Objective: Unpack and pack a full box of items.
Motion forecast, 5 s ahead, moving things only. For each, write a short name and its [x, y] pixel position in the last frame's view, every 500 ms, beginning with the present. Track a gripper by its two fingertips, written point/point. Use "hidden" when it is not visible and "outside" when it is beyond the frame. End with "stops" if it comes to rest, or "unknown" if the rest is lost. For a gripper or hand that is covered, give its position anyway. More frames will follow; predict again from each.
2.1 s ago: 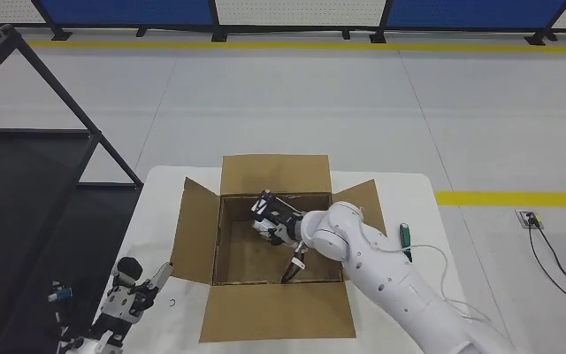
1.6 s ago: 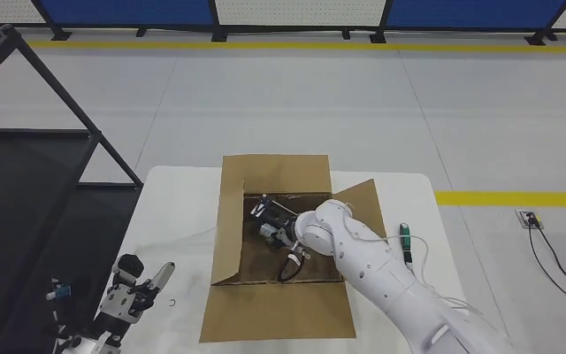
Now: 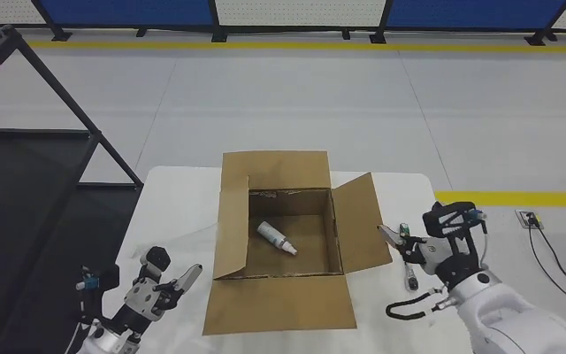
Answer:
green-handled ratchet wrench: [408, 256] [408, 256] [408, 256] [408, 256] [408, 256] [408, 256] [407, 257] [429, 229] [433, 187] [398, 160] [364, 172]
robot's left gripper: [158, 249]/[201, 268] [160, 237]/[200, 259] [149, 229]/[181, 252] [145, 225]/[174, 249] [145, 225]/[174, 249] [145, 225]/[174, 249] [145, 225]/[174, 249] [145, 225]/[174, 249] [147, 226]/[176, 251] [197, 255]/[233, 295] [197, 248]/[239, 287]
robot's right gripper: [376, 229]/[439, 207] [411, 231]/[475, 223] [404, 237]/[462, 242] [389, 258]/[439, 261] [396, 259]/[427, 260] [399, 257]/[419, 258] [398, 260]/[413, 261] [417, 243]/[419, 243] [443, 187]/[445, 187] [383, 166]/[384, 166] [360, 180]/[362, 180]

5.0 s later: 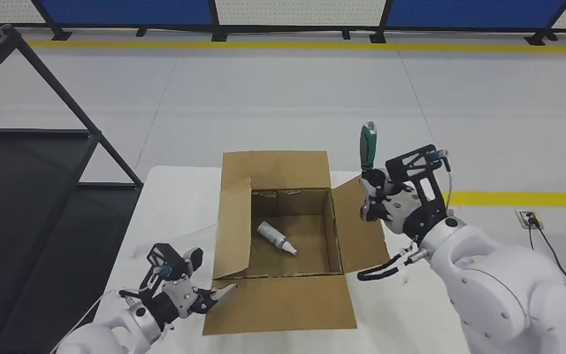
green-handled ratchet wrench: [367, 171] [325, 185] [308, 202] [301, 220] [294, 236] stops
robot's left gripper: [197, 249]/[238, 288] [201, 239]/[251, 273] [173, 238]/[232, 261] [151, 248]/[211, 263] [142, 246]/[204, 261] [140, 248]/[202, 264] [141, 250]/[204, 266] [162, 250]/[219, 276] [201, 265]/[238, 305] [210, 250]/[249, 283] [233, 246]/[272, 273]
robot's right gripper: [364, 179]/[365, 178] [319, 196]/[321, 195] [296, 206]/[297, 205] [286, 221]/[287, 220] [292, 233]/[292, 232] [295, 237]/[299, 232] [285, 233]/[296, 220] [290, 232]/[325, 192] [300, 228]/[345, 183] [357, 194]/[392, 181] [365, 207]/[385, 205]

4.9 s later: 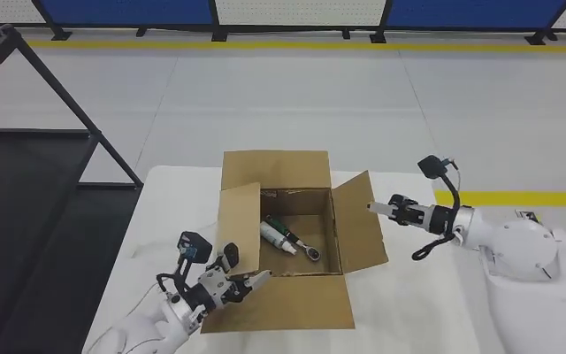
robot's left gripper: [232, 246]/[271, 275] [228, 244]/[267, 270] [210, 249]/[245, 272] [236, 248]/[270, 267] [238, 248]/[273, 266] [221, 236]/[253, 260] [188, 262]/[202, 300] [189, 261]/[200, 286] [180, 296]/[178, 309] [179, 307]/[181, 318] [200, 333]/[197, 350]
robot's right gripper: [369, 206]/[391, 205] [330, 231]/[341, 210] [291, 230]/[309, 213] [292, 234]/[310, 219] [292, 240]/[310, 224] [297, 225]/[311, 204] [307, 213]/[320, 195] [316, 195]/[331, 185] [326, 166]/[344, 167] [325, 166]/[343, 168] [325, 164]/[334, 175]

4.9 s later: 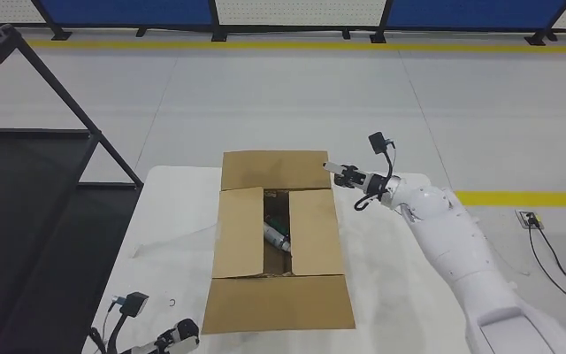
cardboard box: [278, 241] [278, 241] [278, 241] [272, 242] [264, 241] [264, 243] [264, 246] stops
small white bottle: [276, 238] [276, 238] [276, 238] [272, 241] [260, 253] hidden hidden hidden hidden hidden hidden
green-handled ratchet wrench: [292, 237] [292, 237] [292, 237] [287, 241] [280, 245] [280, 245] [280, 245] hidden hidden hidden hidden
clear tape strip: [174, 242] [174, 242] [174, 242] [170, 244] [164, 247] stops
robot's left gripper: [195, 328]/[195, 342] [211, 336]/outside [217, 329]/[212, 350] [208, 318]/[195, 342] [195, 311]/[175, 335] [202, 300]/[183, 322] [208, 274]/[206, 294] [224, 261]/[233, 273] [222, 256]/[233, 265] [231, 240]/[248, 241] [227, 236]/[240, 236]
robot's right gripper: [325, 164]/[338, 174] [325, 156]/[340, 165] [314, 164]/[332, 174] [316, 173]/[325, 180] [310, 181]/[318, 182] [310, 179]/[317, 175] [306, 184]/[310, 176] [312, 198]/[311, 195] [310, 192]/[307, 197] [312, 192]/[304, 220] [304, 205]/[303, 230]

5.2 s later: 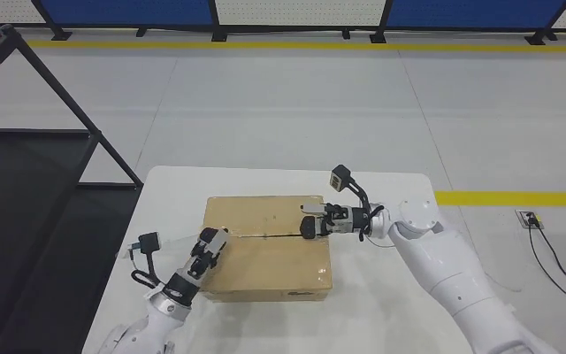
clear tape strip: [163, 247] [163, 247] [163, 247] [163, 247] [159, 245] [113, 232] [132, 229] [151, 226] [178, 219] [216, 213] [246, 220]
robot's left gripper: [216, 232]/[225, 231] [154, 240]/[142, 228] [166, 255]/[163, 238] [190, 256]/[179, 230] [182, 238]/[155, 215] [140, 220]/[96, 206] [141, 205]/[99, 195] [167, 196]/[139, 186] [220, 199]/[217, 193] [252, 202]/[261, 198] [278, 205]/[293, 201]
robot's right gripper: [303, 206]/[302, 229] [304, 214]/[303, 234] [306, 214]/[304, 233] [305, 215]/[304, 234] [307, 216]/[306, 234] [304, 216]/[304, 234] [305, 216]/[305, 235] [308, 218]/[307, 236] [313, 212]/[310, 230] stops

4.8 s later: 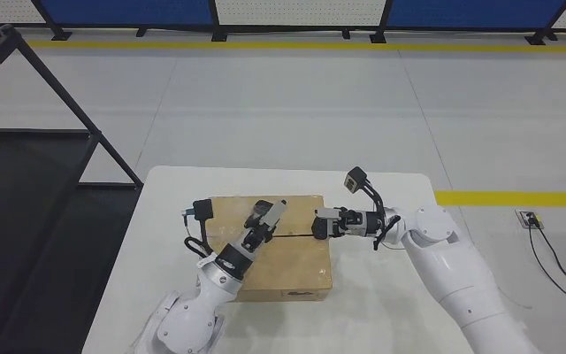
clear tape strip: [237, 217] [260, 225] [267, 230] [270, 240] stops
robot's left gripper: [269, 206]/[283, 203] [289, 205]/[306, 201] [297, 206]/[316, 203] [278, 200]/[287, 203] [220, 208]/[223, 211] [217, 216]/[218, 191] [218, 234]/[219, 208] [220, 235]/[223, 208] [220, 236]/[223, 210] [217, 238]/[218, 212] [211, 235]/[209, 210]
robot's right gripper: [318, 210]/[314, 228] [322, 216]/[318, 233] [328, 216]/[323, 234] [325, 214]/[320, 232] [327, 214]/[322, 232] [327, 214]/[323, 232] [328, 215]/[324, 233] [333, 224]/[334, 241] [332, 228]/[335, 242] [328, 237]/[328, 237] [321, 226]/[321, 226]

